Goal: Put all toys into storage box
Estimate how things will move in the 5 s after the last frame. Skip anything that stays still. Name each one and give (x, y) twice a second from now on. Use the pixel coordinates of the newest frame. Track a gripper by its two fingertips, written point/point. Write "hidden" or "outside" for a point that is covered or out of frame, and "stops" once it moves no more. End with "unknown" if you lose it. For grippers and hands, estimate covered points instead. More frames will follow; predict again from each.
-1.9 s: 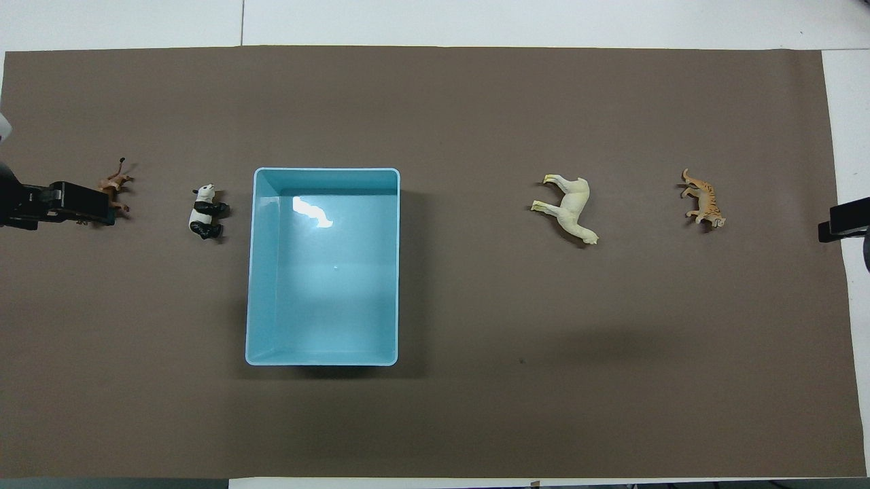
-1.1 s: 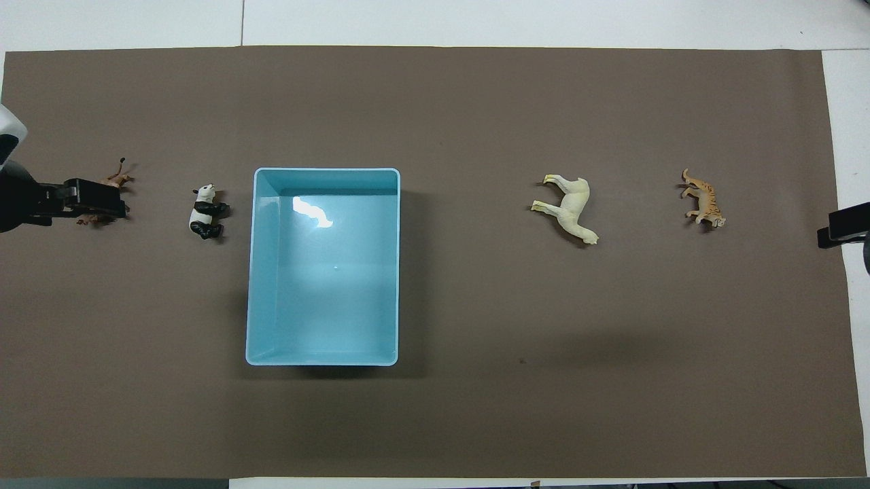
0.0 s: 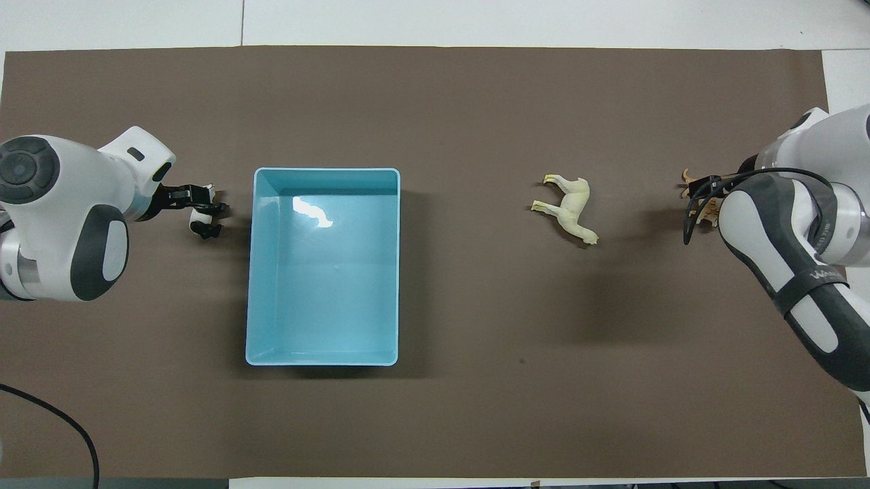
orange toy tiger: (703, 201) (703, 201) (702, 201) (702, 199) (698, 183) (605, 176) (548, 171) hidden hidden (357, 256) (352, 284)
black and white toy panda: (205, 212) (205, 212) (203, 212) (203, 212) (204, 212) (205, 213) (201, 207) (172, 175) (161, 159) (292, 205) (320, 216)
robot's left gripper: (198, 200)/(145, 205) (219, 201)/(171, 205) (206, 202)/(184, 204) (202, 205)/(187, 206) (220, 209)/(175, 213) (221, 210)/(178, 215) (212, 207)/(190, 210) (166, 172)/(139, 176) (187, 167)/(157, 174) (305, 207)/(260, 223) (187, 193)/(124, 199)
robot's right gripper: (744, 192)/(694, 195) (731, 199)/(683, 204) (721, 203)/(678, 210) (705, 203)/(689, 206) (733, 179)/(714, 181) (689, 158)/(666, 159) (489, 206)/(466, 205) (370, 246)/(349, 243) (390, 253)/(338, 237) (573, 164)/(516, 142) (602, 196)/(555, 175)

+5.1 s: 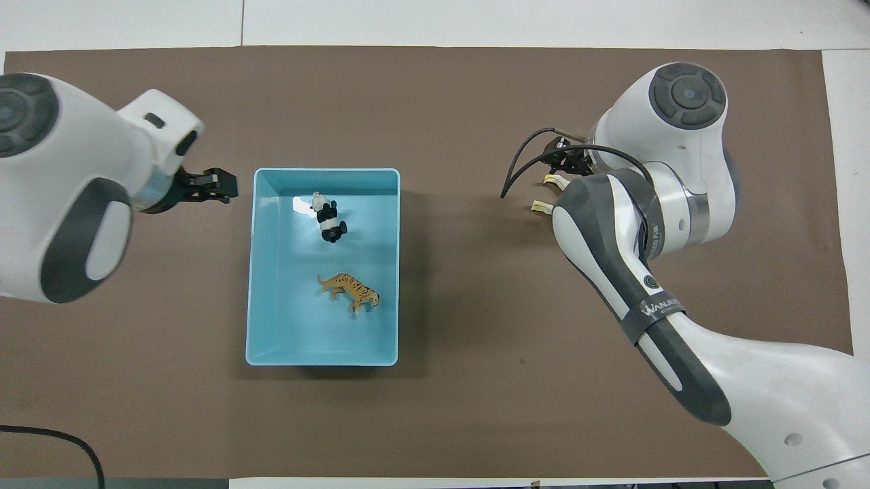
orange toy tiger: (351, 291) (351, 291) (351, 291) (351, 291) (351, 291) hidden (345, 315) stops
black and white toy panda: (328, 219) (347, 216) (347, 216) (347, 216) (347, 216) hidden (359, 205) stops
cream toy llama: (570, 208) (570, 208) (570, 208) (549, 195) (525, 181) hidden (304, 259) stops
brown toy lion: hidden (106, 200) (106, 200) (103, 200) (90, 192) (68, 175) (182, 184) (272, 212) (357, 264) (360, 269) (362, 273)
robot's left gripper: (135, 194)/(72, 193) (110, 198)/(58, 185) (108, 199)/(58, 188) (120, 203)/(71, 193) (106, 200)/(82, 199) (66, 171)/(44, 171) (176, 164)/(153, 169) (297, 207)/(261, 216) (191, 177)/(127, 187) (70, 199)/outside (74, 203)/(2, 214)
robot's right gripper: (601, 203)/(555, 184) (599, 212)/(554, 197) (587, 211)/(557, 201) (568, 192)/(546, 186) (395, 203)/(368, 197) (339, 240)/(300, 228) (409, 215)/(352, 188) (645, 113)/(580, 101) (739, 118)/(676, 100) (788, 124)/(722, 121) outside/(810, 173)

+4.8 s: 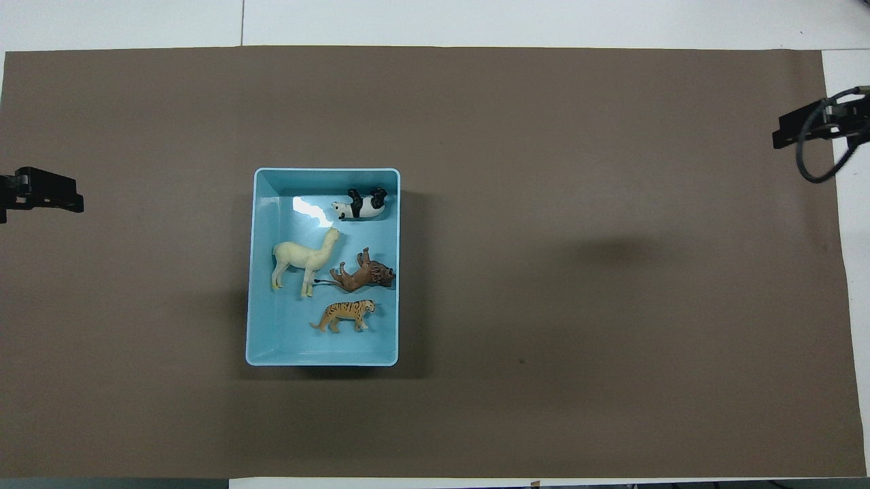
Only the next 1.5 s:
robot's left gripper: (74, 203)/(1, 214) (74, 205)/(2, 216) (72, 205)/outside (92, 208)/(17, 216)
robot's right gripper: (852, 141)/(781, 143) outside/(835, 216) outside/(825, 215) outside/(834, 234)

